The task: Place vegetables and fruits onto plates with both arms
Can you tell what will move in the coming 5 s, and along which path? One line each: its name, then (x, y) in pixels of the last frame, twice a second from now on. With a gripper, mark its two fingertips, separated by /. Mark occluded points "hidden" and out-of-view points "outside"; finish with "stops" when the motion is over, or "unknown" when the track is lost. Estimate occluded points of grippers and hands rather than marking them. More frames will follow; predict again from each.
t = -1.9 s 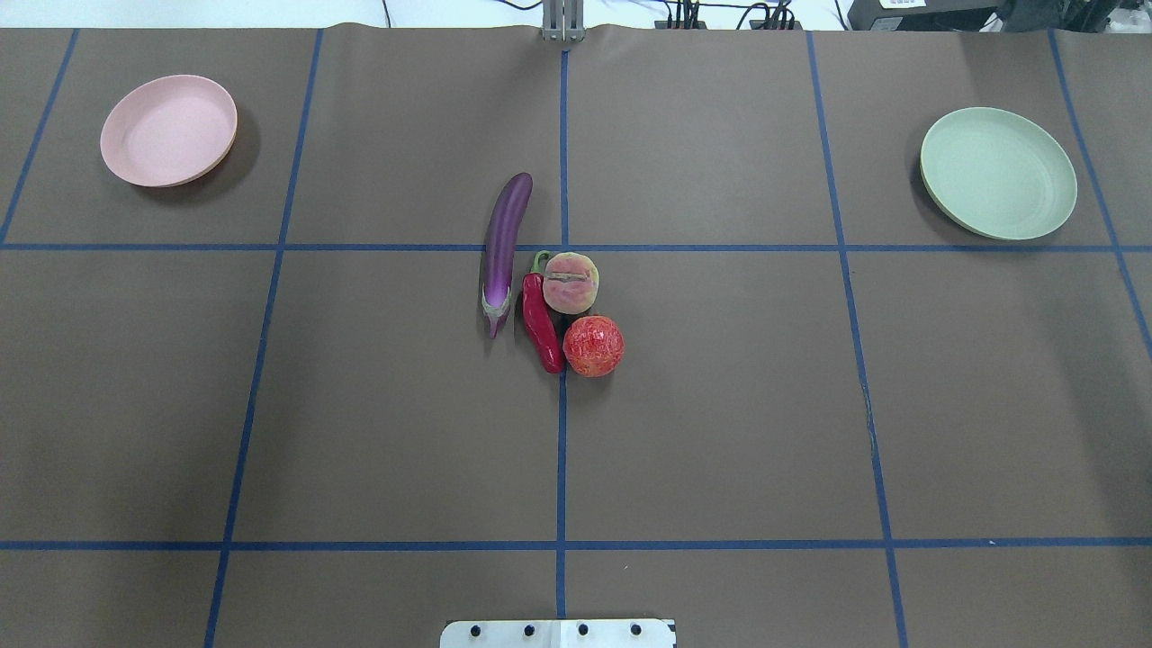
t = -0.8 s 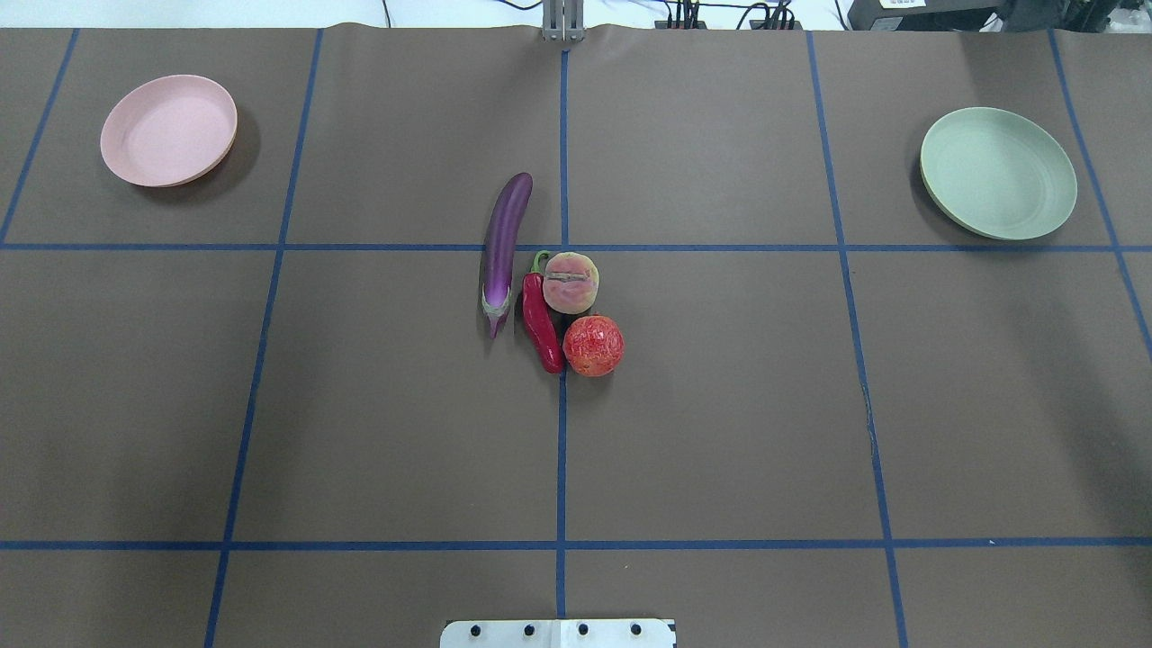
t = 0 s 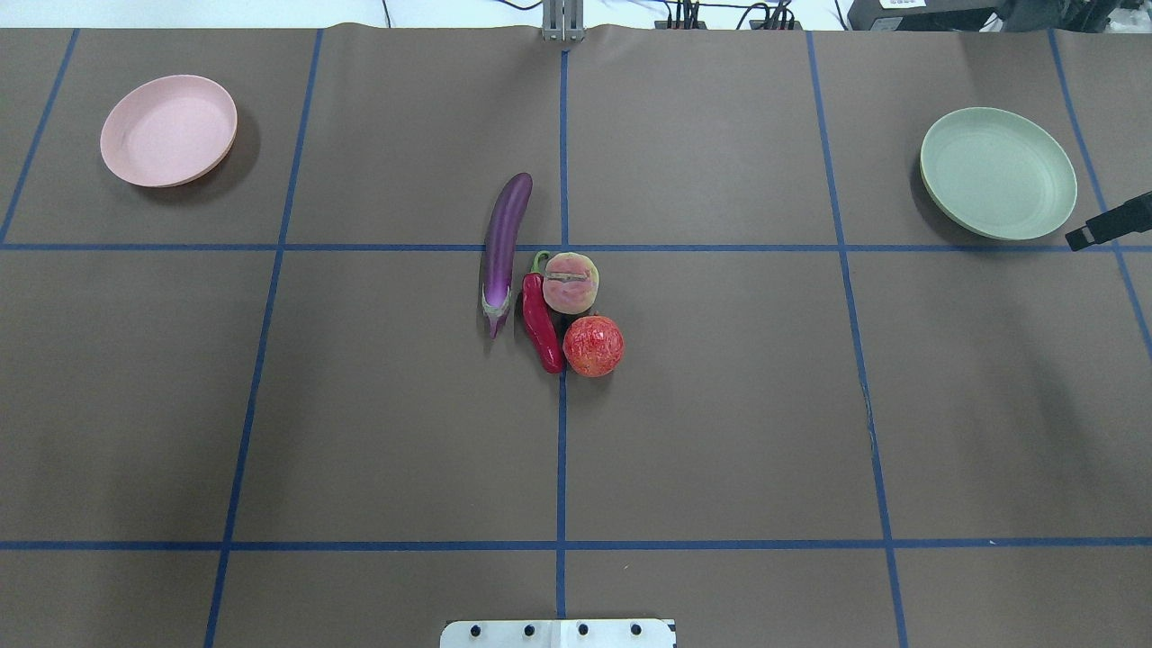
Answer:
red pomegranate: (594, 346) (594, 346) (594, 346) (594, 346) (594, 346) (594, 346) (594, 346) (686, 276) (810, 204) (925, 149) (975, 162)
robot's right gripper: (1064, 240)/(1119, 221) (873, 237)/(931, 231) (681, 287)/(748, 286) (579, 323)/(650, 320) (555, 337)/(624, 332) (559, 344)/(627, 338) (568, 348)/(623, 342) (625, 291)/(680, 282) (780, 209)/(834, 194) (907, 157)/(953, 141) (961, 162)/(1006, 145)

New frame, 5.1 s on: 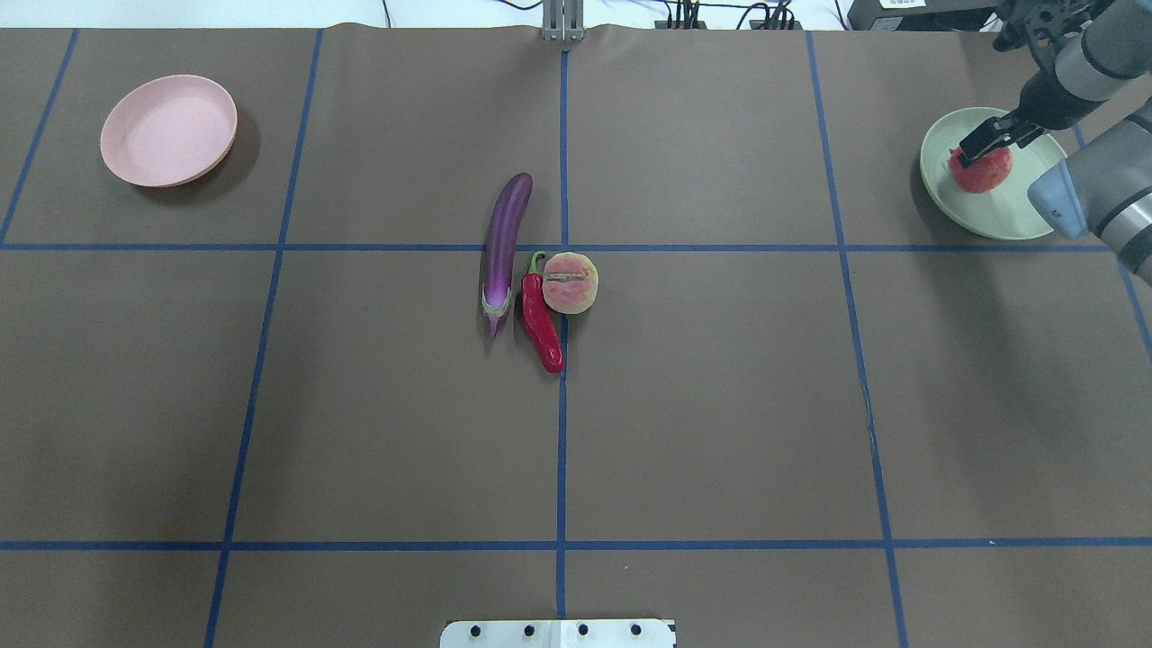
red pomegranate: (981, 164) (984, 175) (961, 170) stops
pink-green peach: (571, 283) (571, 283) (571, 283) (571, 283) (571, 283) (571, 283) (571, 283) (591, 267) (672, 206) (806, 141) (999, 108)
robot's right gripper: (961, 162)/(1008, 144) (903, 138)/(960, 129) (703, 171)/(764, 170) (560, 220)/(627, 219) (532, 261)/(599, 259) (539, 275)/(604, 269) (536, 280)/(600, 273) (542, 283)/(602, 274) (585, 228)/(637, 220) (766, 138)/(816, 123) (982, 106)/(1025, 88)

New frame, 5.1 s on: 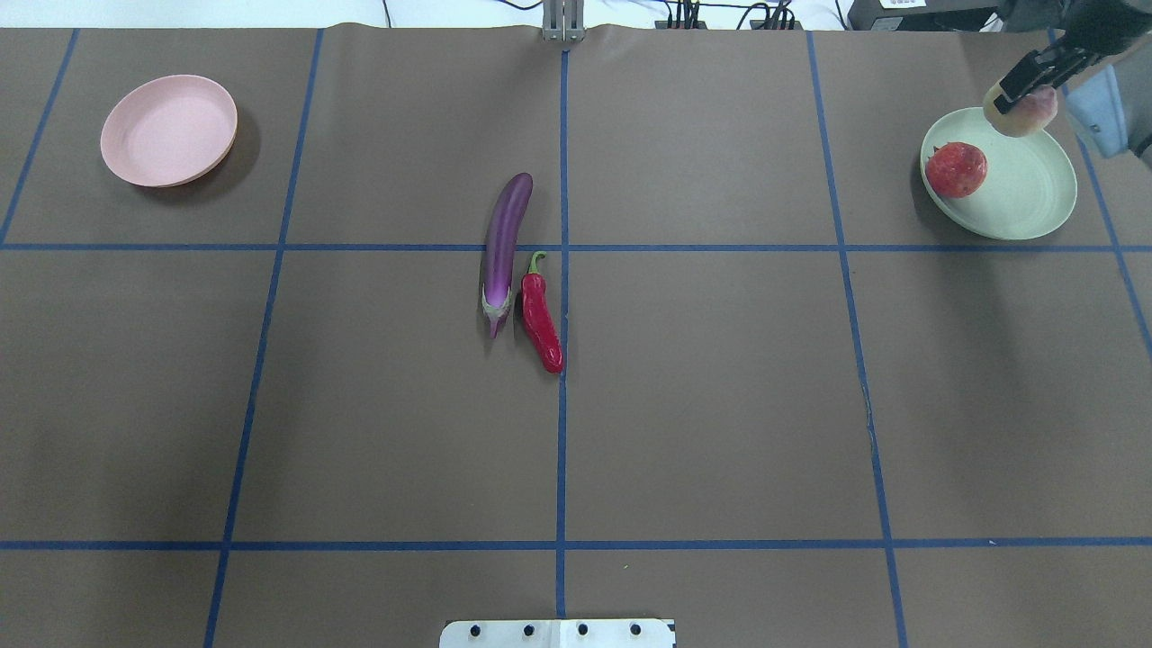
pink-green peach: (1021, 106) (1051, 133) (1030, 190) (1021, 202) (1013, 206) stops
robot's left gripper: outside outside outside outside outside outside outside/(49, 163) (217, 189)/(280, 195) (394, 220)/(457, 224) (452, 234)/(514, 236) (469, 238)/(521, 240)
robot's right gripper: (994, 111)/(1036, 93) (1030, 144)/(1072, 131) (1029, 160)/(1082, 147) (1098, 147)/outside outside outside stops

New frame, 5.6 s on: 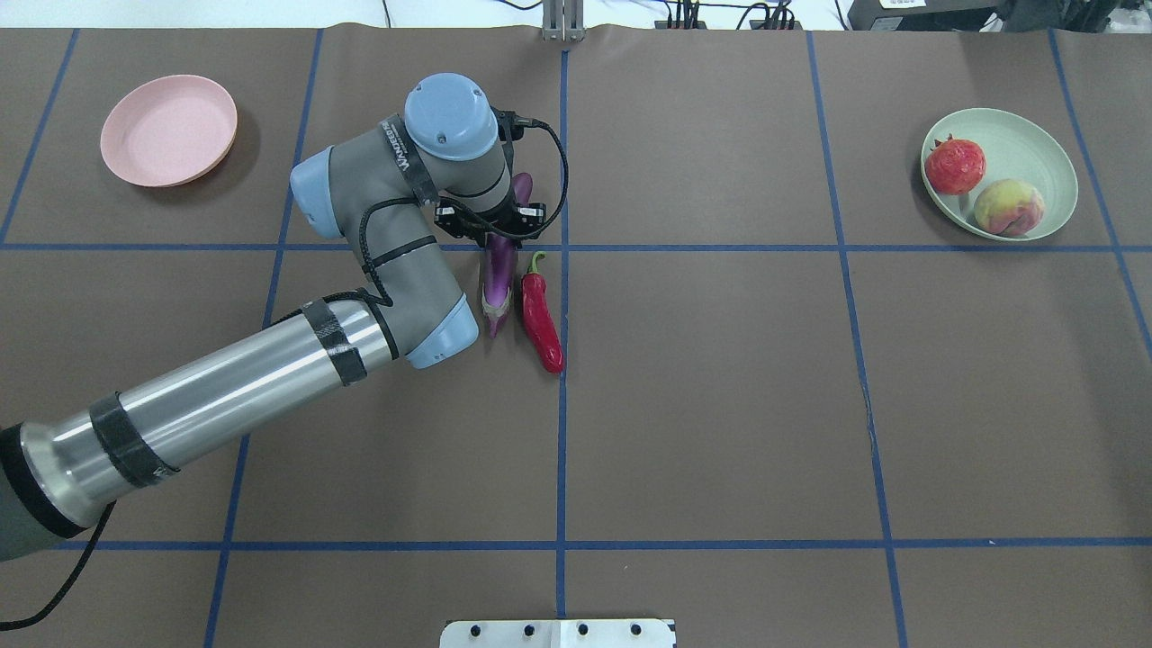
purple eggplant: (502, 252) (486, 226) (367, 152) (213, 109) (136, 118) (135, 126) stops
red chili pepper: (540, 319) (540, 319) (540, 319) (540, 319) (540, 319) (540, 319) (540, 319) (540, 319) (540, 319) (541, 305) (501, 233)
robot's left gripper: (483, 246)/(523, 247) (481, 230)/(507, 231) (376, 145)/(401, 149) (190, 94)/(214, 104) (122, 109)/(160, 126) (141, 94)/(201, 115) (274, 129)/(338, 132) (454, 255)/(518, 243) (514, 341)/(577, 328) (535, 340)/(561, 336) (510, 275)/(532, 273)

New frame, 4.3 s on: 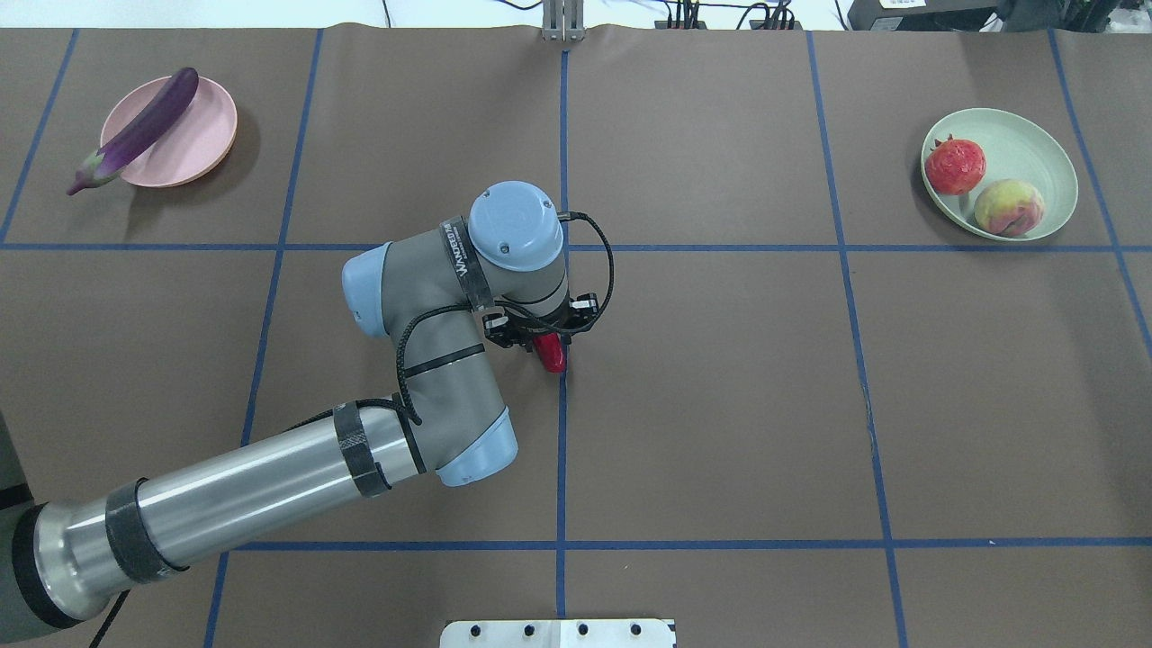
red chili pepper: (540, 319) (525, 268) (456, 183) (362, 166) (268, 148) (185, 133) stops
robot's left gripper: (530, 349)/(570, 341) (528, 309)/(549, 307) (423, 199)/(445, 200) (226, 129)/(246, 136) (145, 143)/(167, 152) (120, 119)/(178, 138) outside/(60, 145) outside outside outside outside

